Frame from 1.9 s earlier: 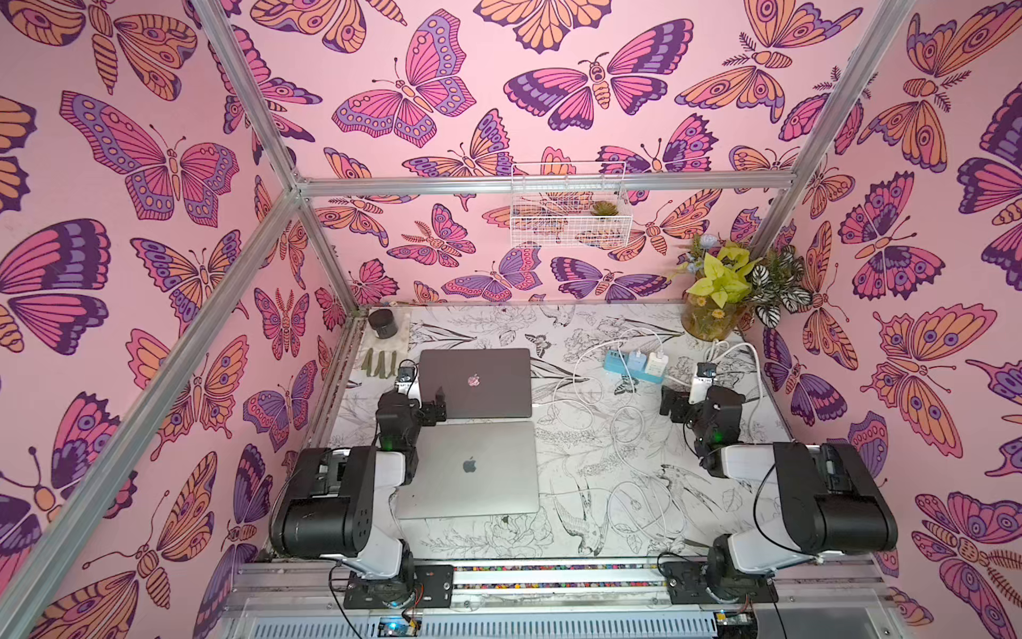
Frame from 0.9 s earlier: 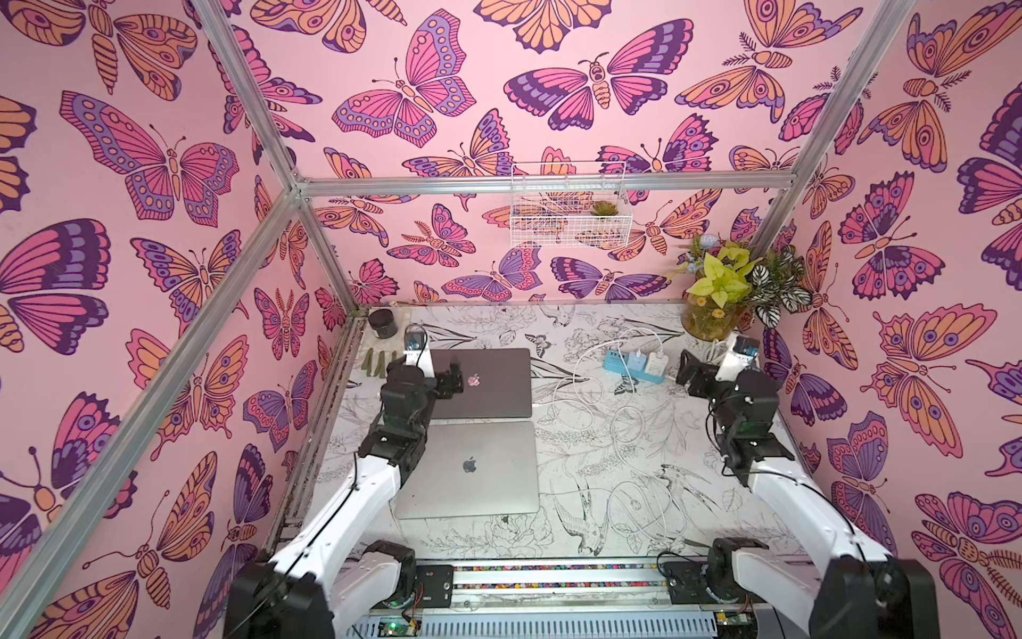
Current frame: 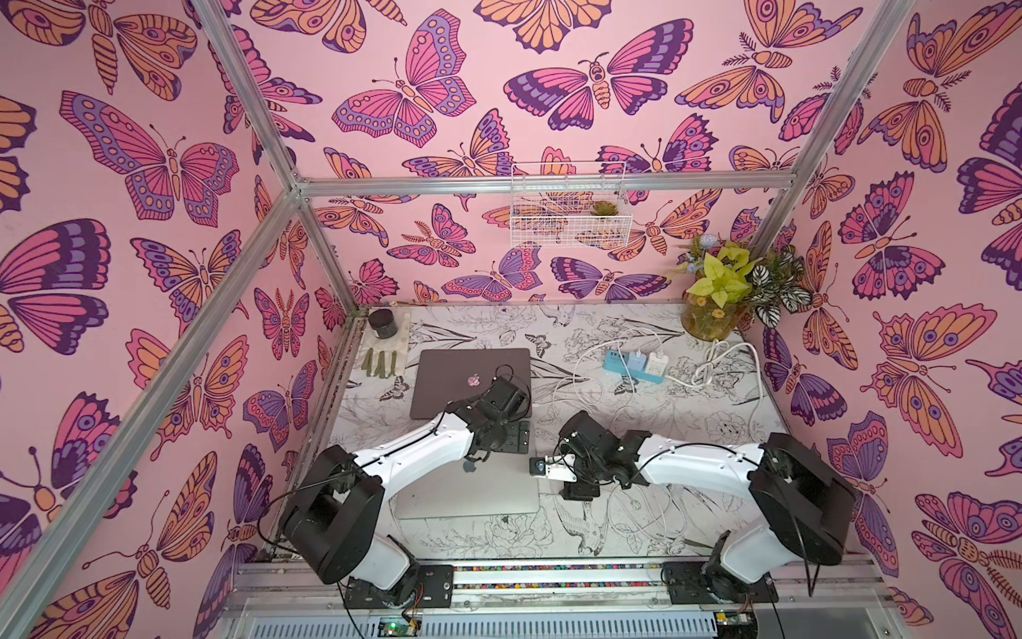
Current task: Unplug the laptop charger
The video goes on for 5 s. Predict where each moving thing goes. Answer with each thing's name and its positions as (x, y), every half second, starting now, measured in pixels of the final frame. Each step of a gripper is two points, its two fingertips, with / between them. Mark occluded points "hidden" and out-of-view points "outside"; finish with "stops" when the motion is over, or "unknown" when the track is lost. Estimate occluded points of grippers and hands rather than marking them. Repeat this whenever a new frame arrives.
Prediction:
robot's left gripper: (483, 435)/(521, 438) (466, 446)/(505, 446) (466, 448)/(505, 448) (460, 449)/(500, 448) (457, 429)/(497, 427) (454, 416)/(494, 416) (455, 411)/(495, 411) (462, 411)/(500, 413) (474, 397)/(512, 402) (553, 319)/(582, 333) (633, 318)/(654, 337)
robot's right gripper: (561, 493)/(559, 464) (565, 495)/(563, 486) (564, 492)/(564, 491) (577, 494)/(577, 493) (578, 450)/(578, 449) (557, 396)/(558, 395) (565, 364)/(565, 364) (577, 438)/(577, 437) (567, 438)/(574, 425) (654, 336)/(665, 336) (684, 340)/(693, 344)

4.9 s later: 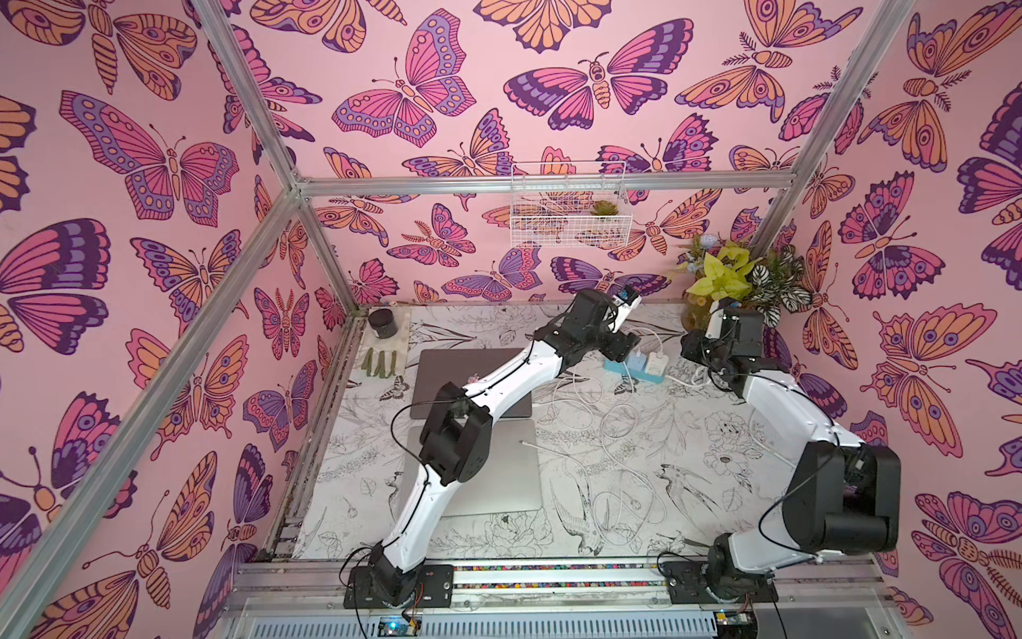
robot's left gripper: (618, 323)/(641, 341) (649, 329)/(667, 350) (653, 337)/(661, 348) (655, 324)/(666, 340) (642, 314)/(654, 331) (648, 331)/(653, 340) (650, 330)/(655, 339) (650, 326)/(656, 338) (652, 335)/(656, 346) (651, 341)/(653, 346) (649, 319)/(659, 333)
robot's right gripper: (682, 339)/(692, 343) (671, 341)/(679, 345) (670, 341)/(677, 346) (666, 340)/(673, 344) (663, 341)/(670, 346) (662, 341)/(669, 346) (661, 343)/(669, 348) (663, 337)/(672, 343) stops

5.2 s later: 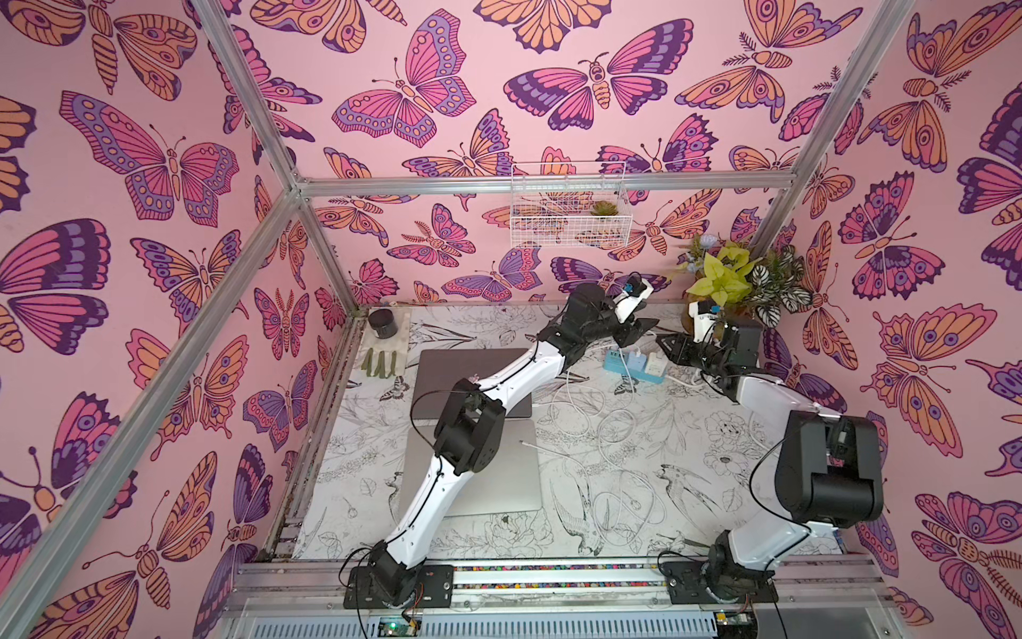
robot's left gripper: (648, 306)/(660, 322) (632, 350)/(649, 359) (635, 355)/(653, 358) (635, 356)/(652, 356) (639, 354)/(657, 355) (639, 355)/(658, 361) (640, 352)/(659, 359) stops

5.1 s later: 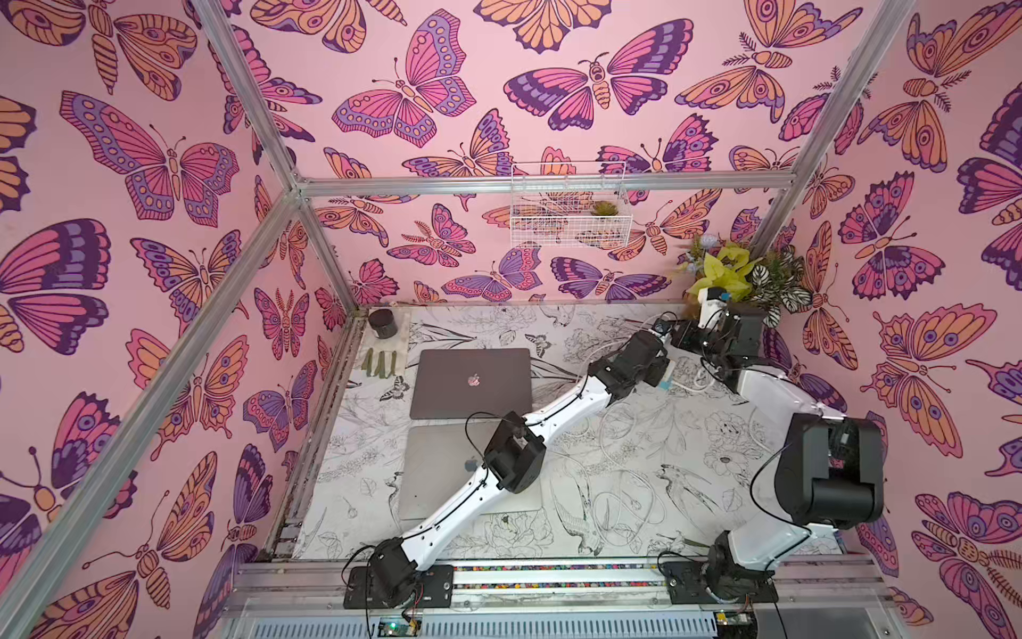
white charger brick: (664, 371) hidden hidden (654, 401) stops
white charging cable: (604, 436) (610, 424) (612, 420) (612, 420) (609, 423) (602, 435) (601, 456) (602, 466) stops
white charging cable: (578, 375) (574, 391) (565, 408) stops
robot's left gripper: (651, 354)/(667, 364) (653, 357)/(674, 370) (638, 369)/(668, 394) (645, 334)/(677, 360) (572, 321)/(606, 342) (533, 333)/(564, 346) (515, 347)/(549, 357) (518, 348)/(551, 358) (528, 353)/(560, 365) (528, 362)/(560, 374) (528, 363)/(560, 375)
robot's right gripper: (667, 324)/(668, 324) (677, 301)/(678, 301) (689, 300)/(690, 301) (685, 303)/(686, 303) (681, 286)/(682, 286) (652, 353)/(652, 353) (632, 440)/(639, 441) (654, 387)/(680, 394) (643, 378)/(668, 380) (636, 370)/(659, 363) (633, 375)/(647, 363)

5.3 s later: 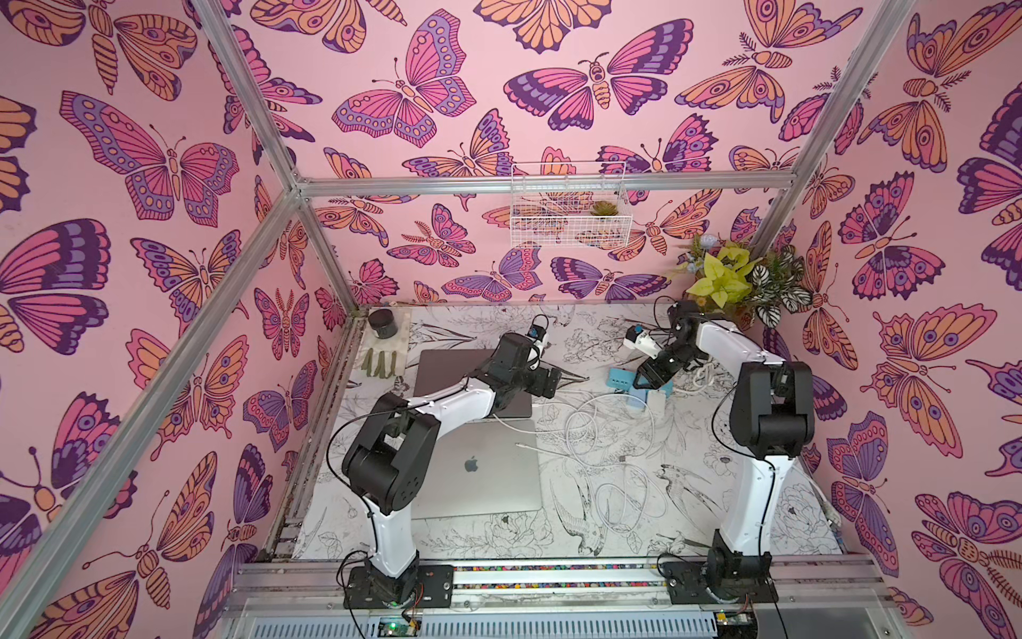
dark grey laptop: (473, 383) (473, 383) (473, 383) (473, 383) (473, 383) (473, 383) (473, 383) (473, 383) (473, 383) (478, 381) (495, 374)
light blue charger brick: (637, 396) (632, 391) (636, 373) (638, 373) (640, 367) (640, 366) hidden hidden hidden hidden (640, 366)
white charging cable: (559, 414) (559, 414) (560, 410) (560, 409) (559, 406) (557, 406) (556, 406) (558, 406) (560, 410) (563, 410) (573, 398)
robot's left gripper: (528, 363)/(560, 376) (528, 364)/(560, 376) (529, 364)/(561, 376) (532, 366)/(564, 378) (533, 366)/(565, 378) (527, 365)/(560, 375) (476, 360)/(510, 360) (482, 393)/(506, 392) (495, 405)/(498, 405) (500, 406)/(502, 406) (514, 386)/(515, 386)
robot's right gripper: (634, 386)/(645, 375) (640, 380)/(645, 373) (645, 362)/(651, 358) (640, 368)/(643, 369) (643, 368)/(653, 370) (640, 343)/(668, 334) (611, 334)/(629, 326) (564, 406)/(572, 387) (553, 406)/(556, 394) (556, 404)/(556, 403) (579, 380)/(580, 380)

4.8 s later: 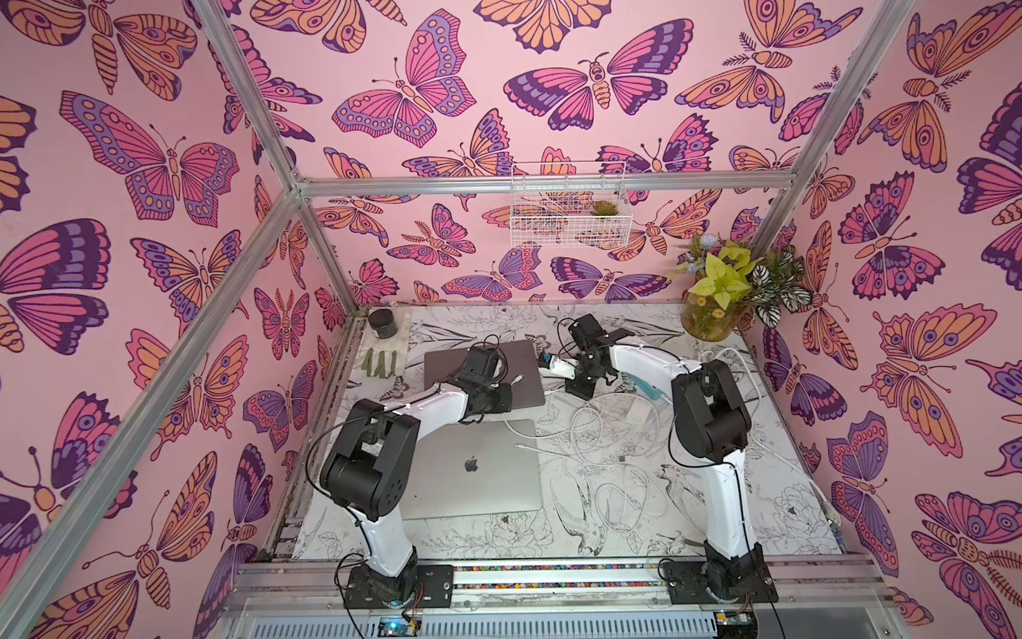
white charging cable: (565, 407) (570, 400) (564, 403) (570, 390) (575, 378) (584, 362) (590, 355) (590, 365) (591, 375) stops
robot's left gripper: (504, 400)/(506, 400) (518, 376)/(519, 376) (501, 380)/(502, 380) (499, 383)/(501, 383) (508, 374)/(510, 374) (571, 315)/(572, 315) (560, 329)/(574, 330) (551, 311)/(577, 315) (613, 343)/(633, 349) (616, 350)/(633, 353) (619, 362)/(632, 364)
robot's right gripper: (567, 391)/(568, 390) (587, 381)/(587, 381) (555, 399)/(555, 398) (578, 394)/(578, 393) (582, 371)/(582, 370) (586, 298)/(587, 297) (586, 331)/(594, 327) (604, 326)/(626, 314) (634, 363)/(653, 359) (633, 366)/(642, 364) (635, 366)/(643, 363)

